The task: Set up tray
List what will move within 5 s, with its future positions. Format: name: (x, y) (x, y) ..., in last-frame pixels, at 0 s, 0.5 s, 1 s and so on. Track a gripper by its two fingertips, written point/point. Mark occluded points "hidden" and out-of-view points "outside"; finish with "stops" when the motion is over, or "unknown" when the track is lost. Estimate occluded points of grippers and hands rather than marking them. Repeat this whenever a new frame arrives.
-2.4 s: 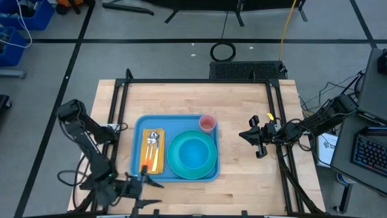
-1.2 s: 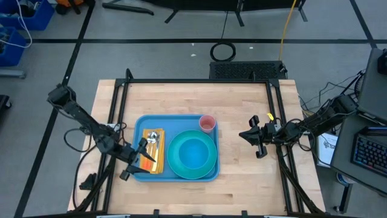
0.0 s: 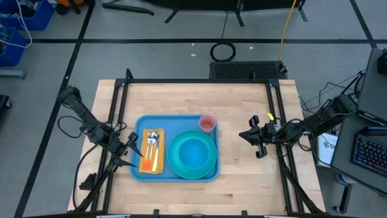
robot's left gripper: (143, 157)/(137, 167) (140, 153)/(134, 162) (140, 149)/(134, 159) (141, 150)/(135, 159) (142, 154)/(136, 163) (143, 151)/(138, 161) stops

